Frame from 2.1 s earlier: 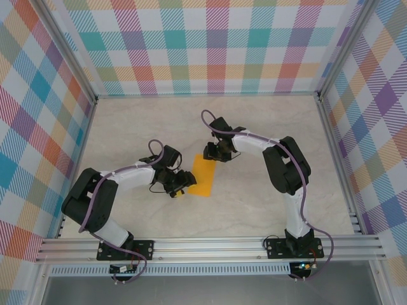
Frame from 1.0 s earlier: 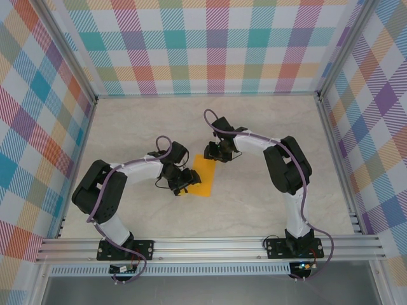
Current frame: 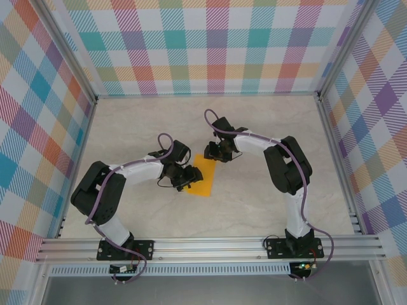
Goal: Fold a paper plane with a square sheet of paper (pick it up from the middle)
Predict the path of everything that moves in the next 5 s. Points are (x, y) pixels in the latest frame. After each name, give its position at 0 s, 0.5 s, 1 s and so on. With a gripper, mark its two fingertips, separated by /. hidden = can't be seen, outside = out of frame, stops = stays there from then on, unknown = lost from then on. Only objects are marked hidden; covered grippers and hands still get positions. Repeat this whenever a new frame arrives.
robot's left gripper: (191, 187)/(201, 181) (189, 186)/(200, 181) (192, 188)/(204, 183) (194, 185)/(203, 182) (188, 184)/(199, 181) (186, 188)/(199, 184) (186, 191)/(199, 187) (188, 191)/(200, 188) (189, 190)/(199, 186) (190, 189)/(194, 187) (190, 189)/(194, 187)
robot's right gripper: (207, 158)/(214, 160) (207, 158)/(214, 160) (207, 158)/(214, 160) (207, 158)/(215, 160) (207, 158)/(214, 160) (208, 158)/(215, 160) (208, 158)/(215, 160) (208, 158)/(215, 160) (208, 158)/(215, 160) (209, 158)/(216, 160) (209, 171)/(211, 172)

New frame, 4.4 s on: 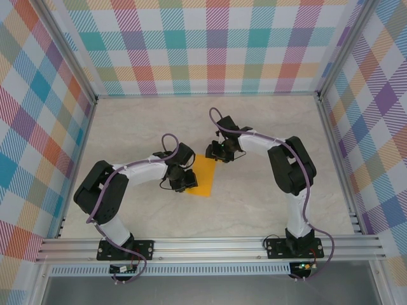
robot's left gripper: (190, 188)/(194, 187) (190, 189)/(194, 187) (194, 185)/(198, 184) (201, 176)/(206, 174) (200, 178)/(208, 174) (202, 178)/(206, 175) (202, 177)/(205, 176) (201, 178)/(204, 176) (204, 177)/(207, 175) (204, 180)/(207, 178) (204, 180)/(207, 179)
robot's right gripper: (208, 158)/(215, 160) (210, 170)/(212, 171) (209, 175)/(211, 176) (208, 174)/(211, 175) (215, 171)/(220, 173) (212, 173)/(218, 176) (209, 177)/(212, 179) (210, 176)/(211, 177) stops

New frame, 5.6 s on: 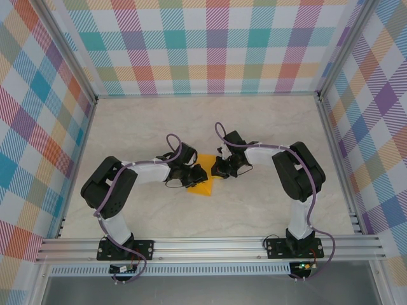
robot's right gripper: (212, 176)/(212, 176) (212, 176)/(212, 176) (213, 173)/(216, 174) (211, 173)/(211, 173) (211, 178)/(211, 178) (211, 178)/(212, 178) (212, 178)/(212, 178) (209, 174)/(209, 174) (203, 184)/(203, 184) (205, 190)/(205, 190) (206, 191)/(206, 191)

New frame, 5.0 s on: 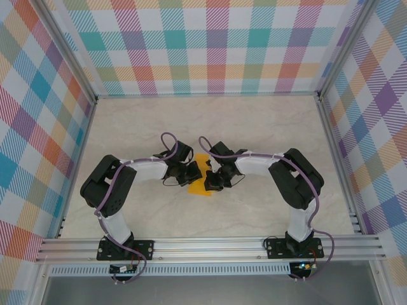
robot's left gripper: (200, 179)/(200, 179) (200, 179)/(200, 179) (200, 179)/(201, 179) (200, 179)/(200, 178) (199, 177)/(199, 177) (192, 170)/(193, 169) (189, 167)/(190, 167) (196, 173)/(196, 173) stops
robot's right gripper: (206, 191)/(206, 191) (210, 195)/(210, 195) (207, 188)/(207, 188) (208, 191)/(208, 191) (208, 191)/(208, 191) (208, 191)/(208, 191) (208, 190)/(208, 190) (209, 190)/(209, 190) (200, 179)/(200, 179) stops

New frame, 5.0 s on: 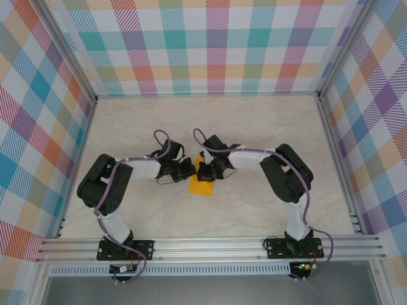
robot's left gripper: (195, 173)/(195, 173) (195, 173)/(195, 173) (195, 173)/(195, 173) (195, 173)/(195, 173) (196, 174)/(197, 173) (203, 181)/(204, 181) (203, 183)/(203, 183) (201, 180)/(201, 180) (194, 171)/(194, 171) (186, 165)/(188, 164) (184, 175)/(189, 170)
robot's right gripper: (199, 181)/(199, 181) (209, 193)/(209, 193) (211, 193)/(211, 193) (205, 185)/(205, 185) (208, 190)/(208, 190) (208, 190)/(208, 190) (208, 191)/(208, 191) (209, 191)/(209, 191) (209, 191)/(209, 191) (208, 189)/(209, 189) (208, 174)/(212, 174)

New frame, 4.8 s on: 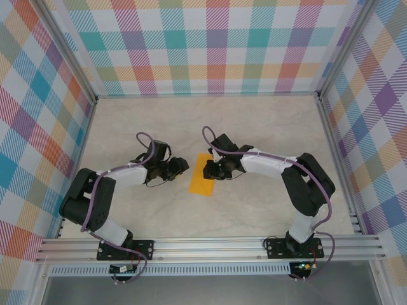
orange folded paper: (205, 174) (205, 174) (205, 173) (205, 174) (205, 174) (204, 172) (181, 144) (157, 149) (174, 160) (185, 163) (188, 165)
robot's left gripper: (182, 172)/(188, 168) (189, 176)/(194, 171) (193, 177)/(198, 172) (197, 179)/(201, 174) (202, 176)/(205, 174) (202, 173)/(202, 173) (183, 145)/(183, 145) (170, 148)/(170, 148) (188, 165)/(188, 165) (199, 158)/(210, 160) (182, 155)/(189, 152)
robot's right gripper: (206, 177)/(208, 177) (208, 174)/(215, 174) (211, 173)/(212, 173) (214, 175)/(214, 176) (213, 175)/(214, 176) (216, 163)/(228, 167) (236, 150)/(257, 156) (243, 152)/(264, 161) (247, 157)/(268, 168) (246, 160)/(267, 171) (217, 158)/(234, 166)

